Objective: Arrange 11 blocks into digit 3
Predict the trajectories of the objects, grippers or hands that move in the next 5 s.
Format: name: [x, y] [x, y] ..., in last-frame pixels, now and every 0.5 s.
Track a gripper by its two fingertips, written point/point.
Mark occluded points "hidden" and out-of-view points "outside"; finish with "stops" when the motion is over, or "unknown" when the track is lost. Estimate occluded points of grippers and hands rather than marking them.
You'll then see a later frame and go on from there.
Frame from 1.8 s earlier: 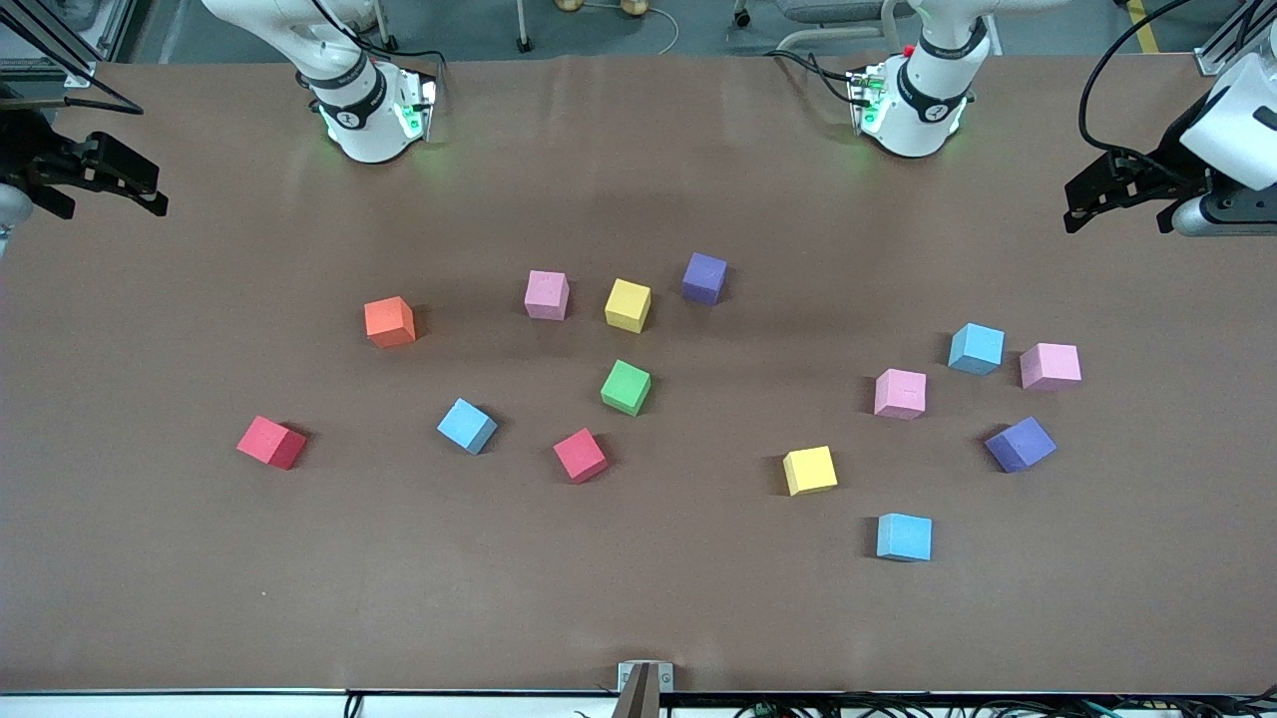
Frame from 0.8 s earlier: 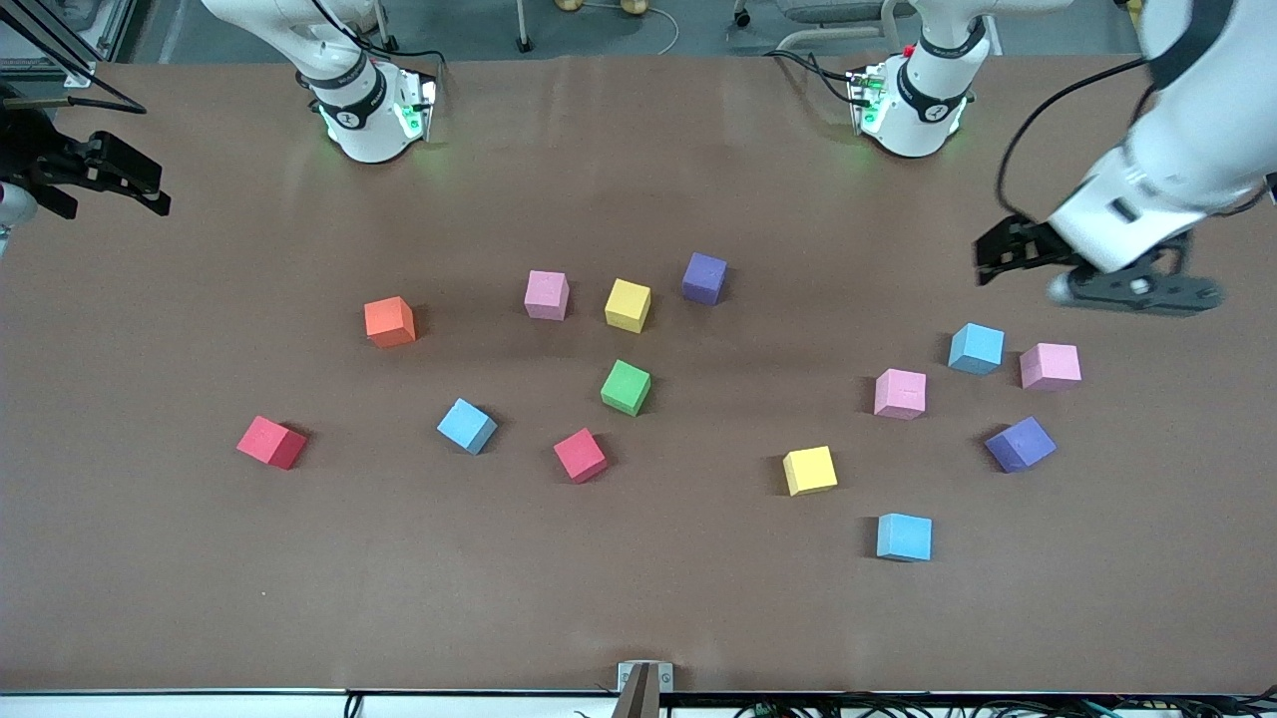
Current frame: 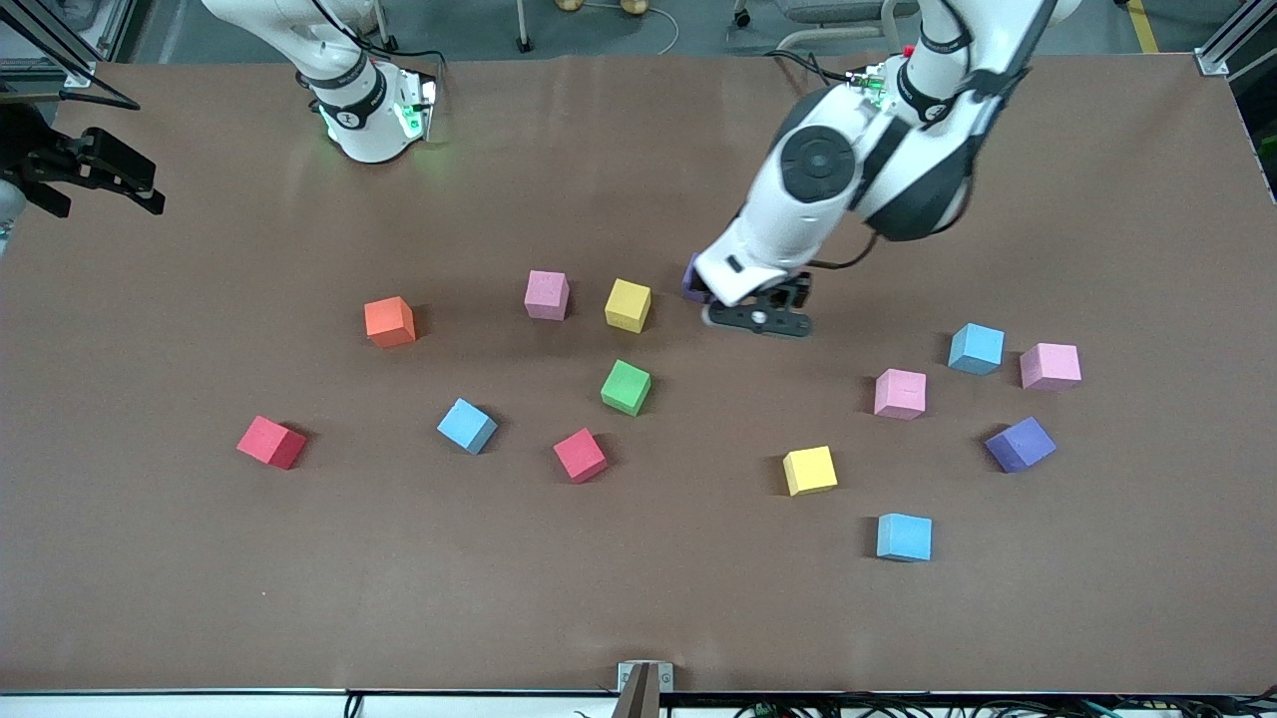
yellow block: [629, 305] [629, 305] [629, 305] [629, 305] [622, 290] [631, 265] [638, 253] stops
robot's left gripper: [708, 299]/[768, 309] [631, 293]/[684, 303] [605, 294]/[655, 305] [604, 297]/[648, 305] [602, 288]/[630, 286] [611, 247]/[639, 243] [623, 248]/[650, 246] [624, 249]/[651, 249] [619, 249]/[653, 250] [605, 247]/[654, 249] [612, 250]/[665, 250]
robot's right gripper: [75, 211]/[161, 208] [89, 267]/[172, 264] [126, 326]/[203, 326] [243, 336]/[312, 349] [311, 343]/[371, 361] [375, 339]/[427, 360] [400, 280]/[426, 329] [468, 271]/[471, 320] [506, 272]/[504, 319] [532, 268]/[529, 314] [542, 268]/[540, 313]

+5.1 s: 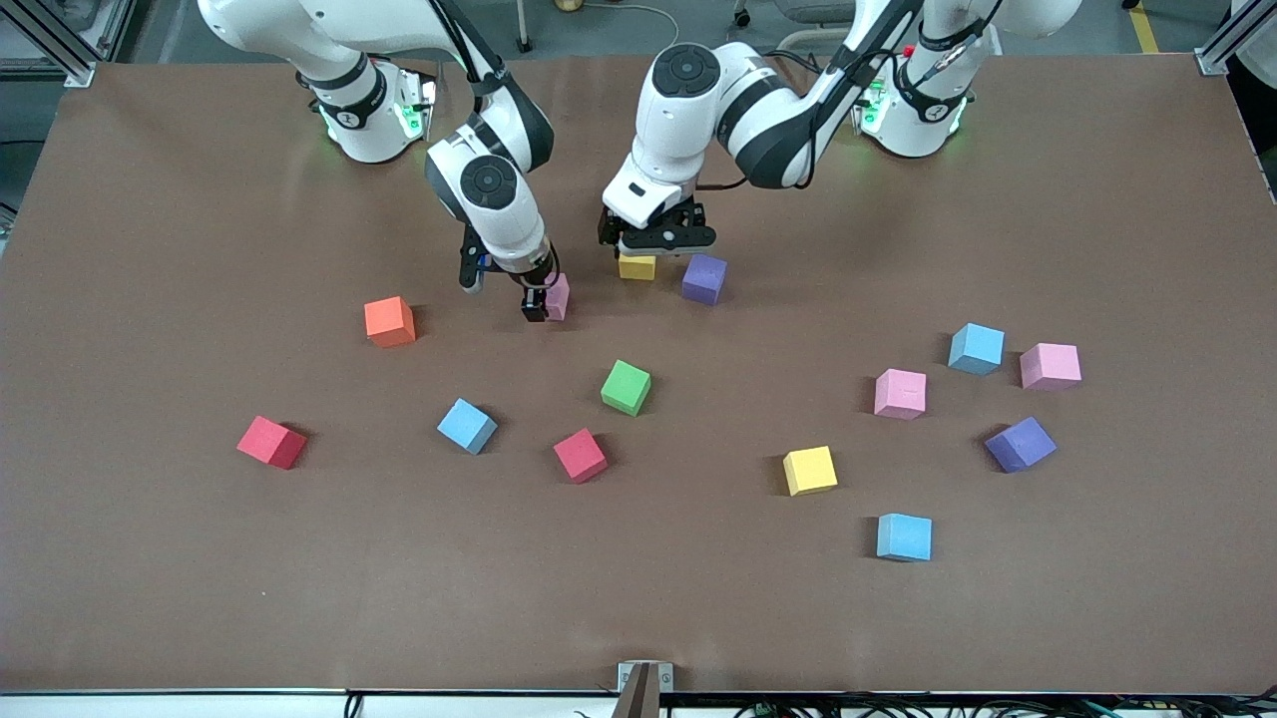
pink block: [547, 295] [561, 285] [582, 268] [594, 260] [599, 258] stops
robot's left gripper: [617, 255]/[672, 253] [656, 303]/[713, 291] [725, 349]/[781, 329] [760, 356]/[807, 323] [737, 341]/[762, 295] [715, 314]/[727, 267] [718, 305]/[727, 258] [714, 296]/[724, 253] [711, 290]/[716, 265] [706, 287]/[706, 262] [699, 275]/[696, 249]
robot's right gripper: [544, 273]/[542, 315] [556, 277]/[556, 303] [583, 250]/[586, 276] [592, 248]/[594, 274] [594, 243]/[597, 269] [594, 246]/[597, 271] [598, 247]/[601, 272] [600, 245]/[602, 271] stops

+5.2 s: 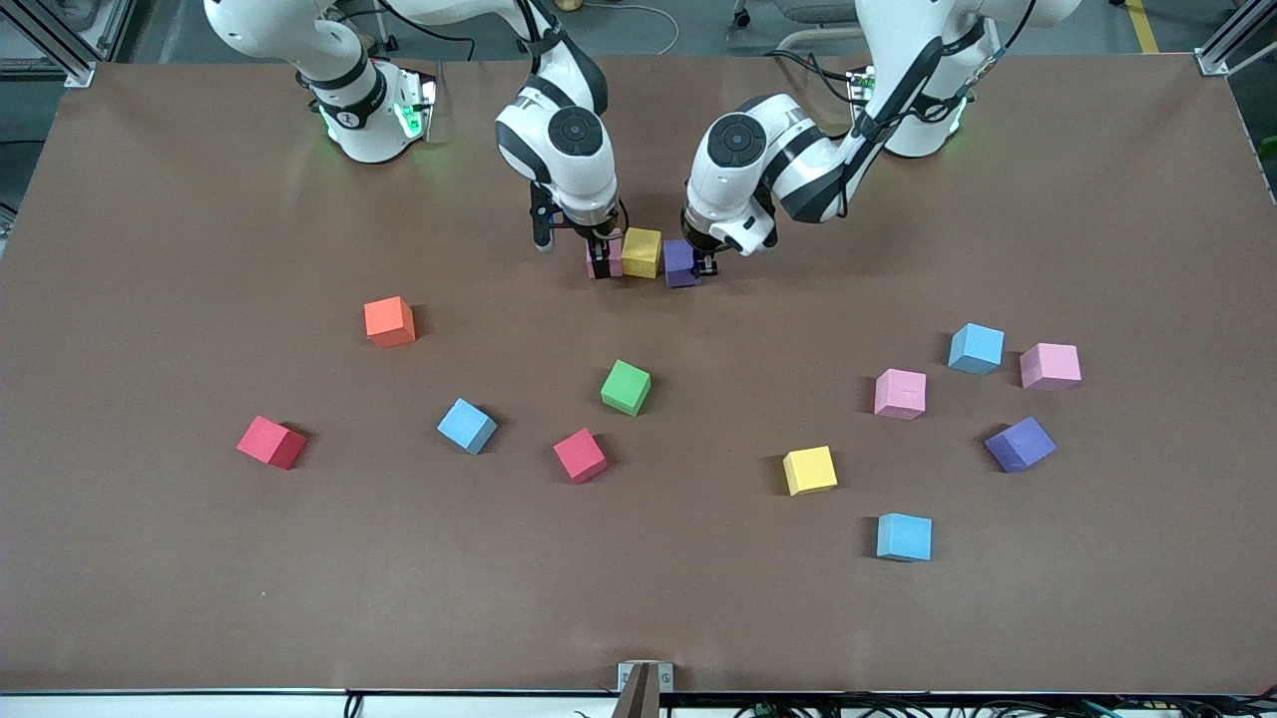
light blue block: [467, 425] [467, 425] [467, 425] [467, 425] [467, 425] [467, 425] [467, 425] [467, 425] [482, 419] [530, 392] [576, 341]
robot's left gripper: [696, 272]/[693, 247] [692, 266]/[689, 241] [690, 262]/[688, 237] [688, 260]/[686, 235] [682, 264]/[680, 239] [680, 272]/[678, 229] [680, 266]/[684, 217] [739, 325]/[750, 270] [821, 374]/[847, 318] [891, 383]/[938, 336] [961, 367]/[1028, 335]
robot's right gripper: [598, 230]/[603, 272] [593, 226]/[598, 270] [593, 219]/[598, 264] [558, 243]/[580, 287] [506, 322]/[539, 360] [467, 396]/[509, 426] [438, 415]/[483, 441] [441, 413]/[484, 438] [459, 419]/[488, 432] [517, 388]/[548, 388] [561, 343]/[590, 340]

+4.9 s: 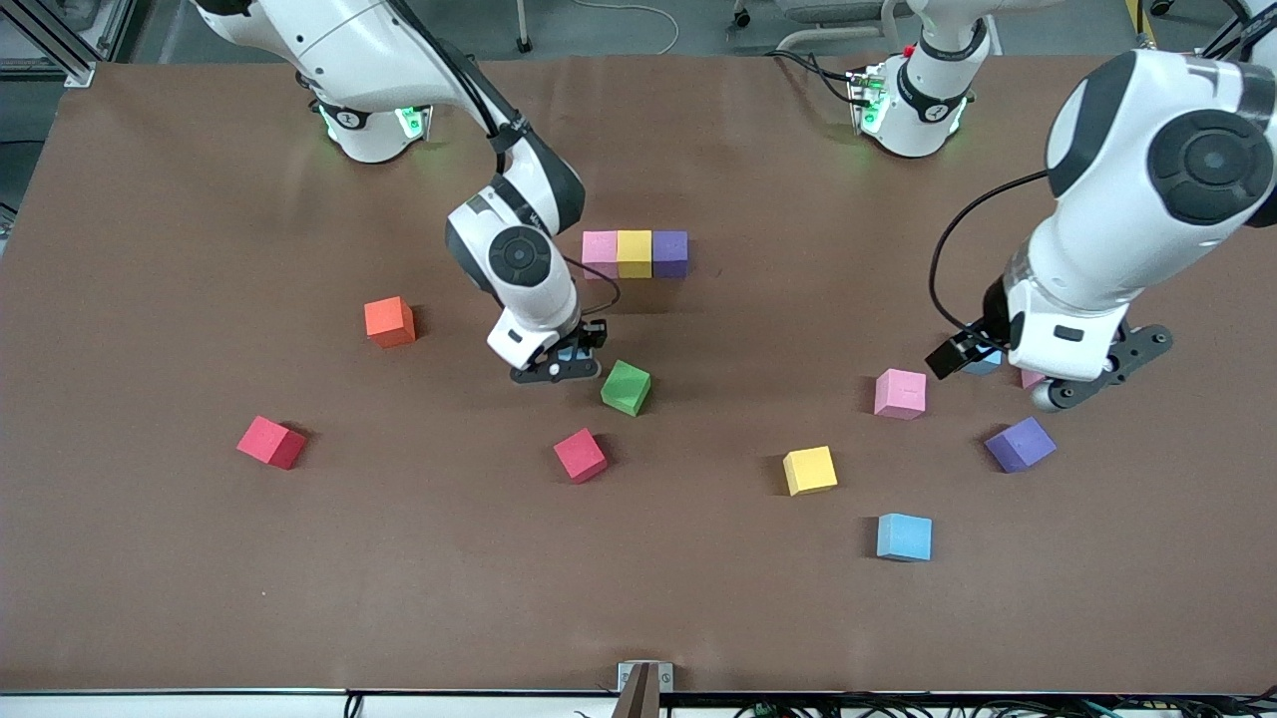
light blue block: [571, 351] [590, 316] [600, 298] stops
robot's left gripper: [940, 371]/[1002, 334] [1059, 331]/[1145, 318] [1117, 270]/[1210, 265] [1118, 243]/[1209, 239] stops
robot's right gripper: [554, 355]/[584, 352] [570, 318]/[598, 315] [579, 302]/[607, 300] [583, 295]/[611, 293] stops

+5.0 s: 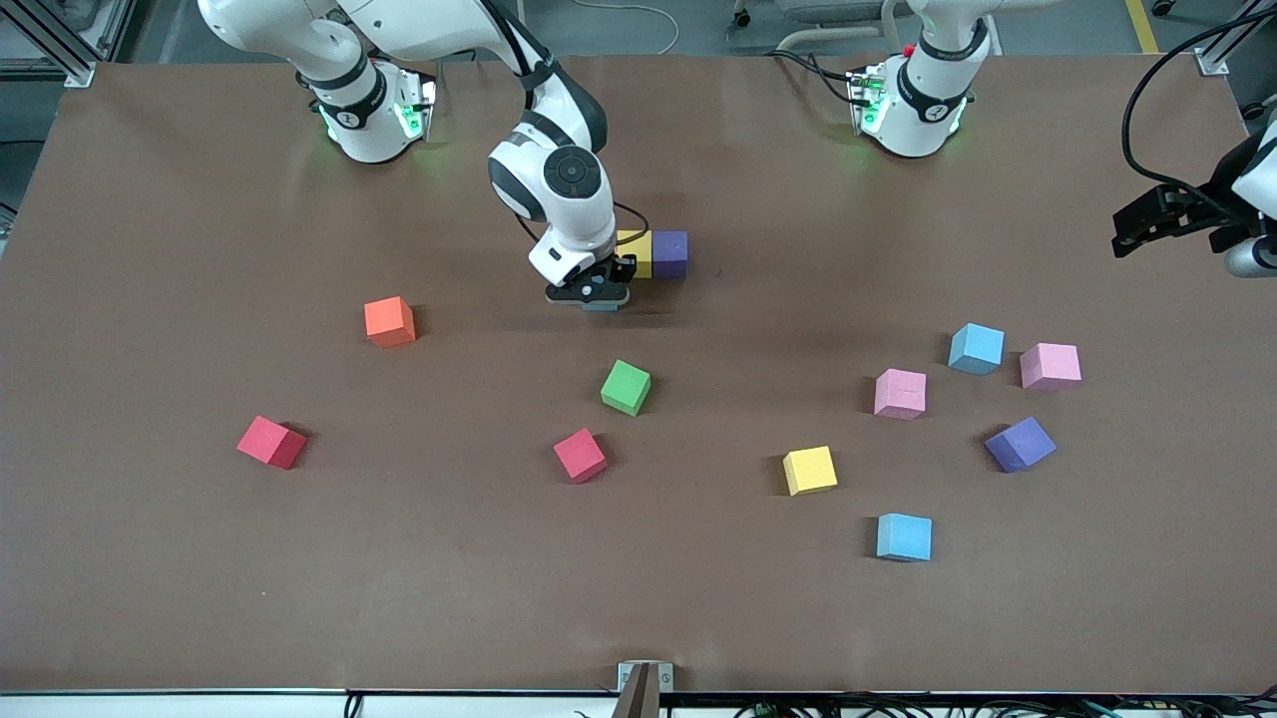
robot's left gripper: [1118, 251]/[1209, 246] [1120, 251]/[1211, 246] [1105, 266]/[1192, 263] stops
robot's right gripper: [584, 287]/[612, 287] [585, 287]/[612, 286] [584, 286]/[612, 286] [579, 287]/[615, 286] [569, 286]/[619, 285] [564, 288]/[614, 286] [569, 289]/[620, 287] [555, 309]/[609, 313] [592, 346]/[643, 361] [606, 359]/[652, 376] [603, 367]/[645, 390]

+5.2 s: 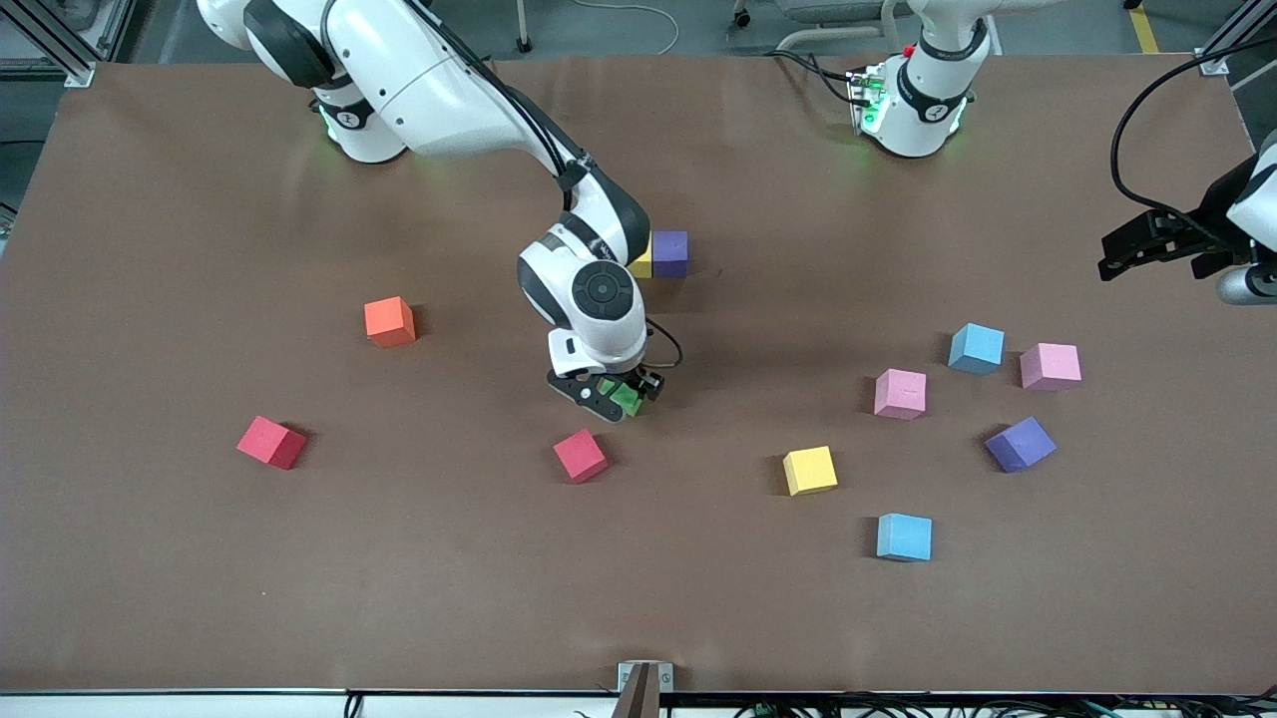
green block: [625, 389] [620, 390] [599, 377] [594, 355] [593, 336] [596, 329] stops
robot's left gripper: [1105, 274]/[1191, 272] [1102, 276]/[1188, 274] [1078, 300]/[1158, 298] [1029, 341]/[1103, 342] [989, 349]/[1057, 351] [979, 351]/[1046, 354] [979, 354]/[1046, 357] [976, 353]/[1043, 356] [962, 359]/[1027, 362] [935, 359]/[995, 363] [909, 369]/[967, 376]
robot's right gripper: [605, 371]/[643, 393] [610, 379]/[635, 392] [584, 378]/[612, 380] [568, 337]/[595, 338] [576, 329]/[603, 330] [579, 323]/[606, 324] stops

